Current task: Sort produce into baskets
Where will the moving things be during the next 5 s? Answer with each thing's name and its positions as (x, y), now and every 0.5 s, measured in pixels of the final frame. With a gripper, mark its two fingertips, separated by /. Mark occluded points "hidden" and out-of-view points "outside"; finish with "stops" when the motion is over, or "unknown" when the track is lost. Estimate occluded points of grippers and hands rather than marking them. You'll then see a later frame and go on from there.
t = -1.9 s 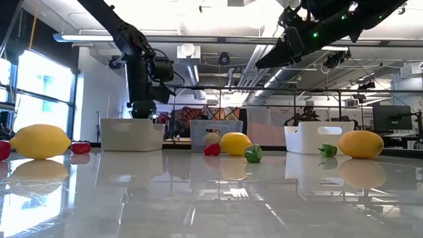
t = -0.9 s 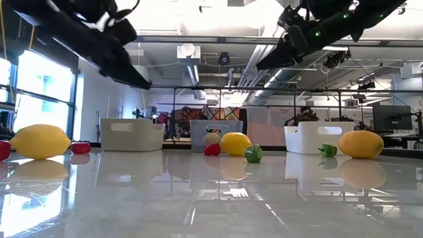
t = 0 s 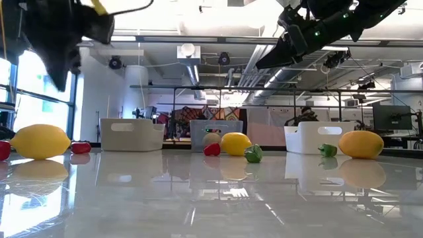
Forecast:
large yellow lemon: (40, 141) (40, 141) (40, 141) (51, 142) (123, 118) (182, 100) (201, 110) (203, 123) (205, 136) (205, 139) (204, 140)
robot's left gripper: (62, 93)/(60, 90) (41, 119)/(43, 115) (33, 134)/(33, 135) (48, 137)/(44, 138) (126, 108)/(127, 107) (177, 99)/(182, 98) (200, 110)/(203, 111) (203, 124)/(204, 126) (201, 123)/(204, 125) (214, 106)/(215, 107) (220, 87)/(220, 87)

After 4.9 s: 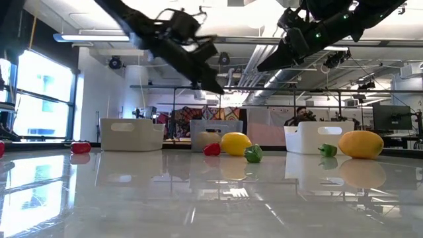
robot's left gripper: (222, 92)/(222, 92) (197, 79)/(197, 79) (168, 79)/(168, 79) (165, 83)/(165, 83) (166, 79)/(166, 79) (167, 81)/(167, 81) (168, 85)/(168, 85) (168, 85)/(168, 85) (168, 85)/(168, 85) (168, 87)/(168, 87) (167, 89)/(167, 89)
robot's right gripper: (258, 69)/(258, 70) (258, 71)/(259, 72) (270, 85)/(270, 87) (350, 106)/(350, 111) outside/(417, 116) outside outside outside outside outside outside

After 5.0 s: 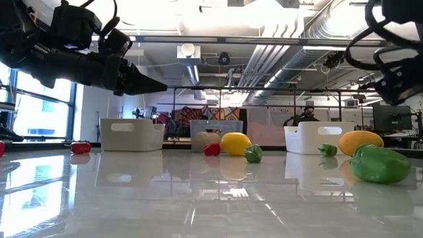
robot's left gripper: (167, 89)/(167, 89) (167, 90)/(167, 90) (167, 91)/(167, 91) (167, 91)/(167, 91) (167, 91)/(167, 91) (166, 92)/(166, 92) (166, 92)/(166, 92) (165, 95)/(165, 95) stops
robot's right gripper: outside outside (309, 105)/(311, 104) (305, 123)/(307, 122) (309, 133)/(312, 133) (309, 135)/(315, 133) (296, 119)/(304, 115) (257, 114)/(263, 113) (243, 112)/(251, 115) (227, 108)/(239, 110) (209, 134)/(218, 126)

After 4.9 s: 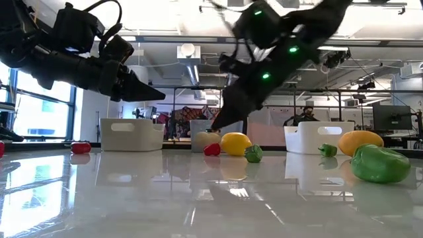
small red pepper: (212, 149) (212, 149) (213, 149) (209, 143) (213, 111) (279, 94) (299, 111) (319, 128) hidden hidden hidden
robot's right gripper: (212, 129)/(222, 123) (208, 146)/(210, 134) (213, 151)/(213, 145) (210, 147)/(210, 144) (208, 106)/(209, 104) (290, 97)/(292, 96) (312, 127)/(315, 126) (316, 134)/(320, 133) (314, 130)/(322, 127) (300, 112)/(306, 110) (310, 126)/(309, 124)

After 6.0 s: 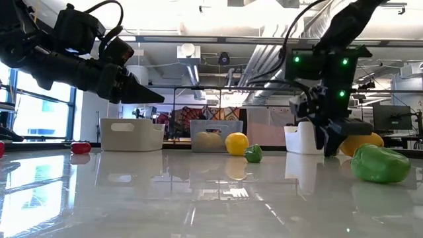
small green pepper: (330, 150) (333, 150) (333, 150) (333, 151) (333, 151) (334, 151) (336, 151) (336, 150) (336, 150) (337, 150) (310, 133)
orange mango: (361, 145) (361, 145) (361, 145) (361, 145) (361, 145) (364, 145) (369, 145) stops
robot's right gripper: (326, 157)/(319, 150) (318, 153)/(317, 153) (320, 135)/(320, 135) (335, 150)/(329, 145) (331, 150)/(327, 147) (332, 151)/(328, 148) (335, 158)/(335, 158) (303, 123)/(303, 123) (319, 131)/(324, 129) (330, 151)/(342, 148) (323, 145)/(327, 144)

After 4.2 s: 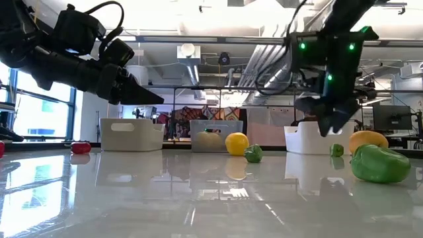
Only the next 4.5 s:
small green pepper: (336, 150) (338, 151) (291, 121) (244, 91) (235, 73) (235, 66) (235, 65) (235, 64) (233, 72) (231, 81)
robot's left gripper: (163, 102)/(163, 102) (163, 102)/(163, 102) (164, 102)/(164, 102) (187, 70)/(186, 71) (213, 63)/(210, 71) (223, 53)/(219, 63) (236, 60)/(232, 71) (236, 63)/(233, 71) (233, 72)/(231, 76) (229, 82)/(228, 85)
robot's right gripper: (324, 136)/(334, 133) (333, 153)/(342, 150) (304, 132)/(308, 131) (244, 91)/(246, 93) (235, 71)/(236, 75) (236, 65)/(236, 70) (236, 64)/(236, 69) (236, 62)/(235, 67) (235, 62)/(234, 70) (249, 50)/(250, 59)

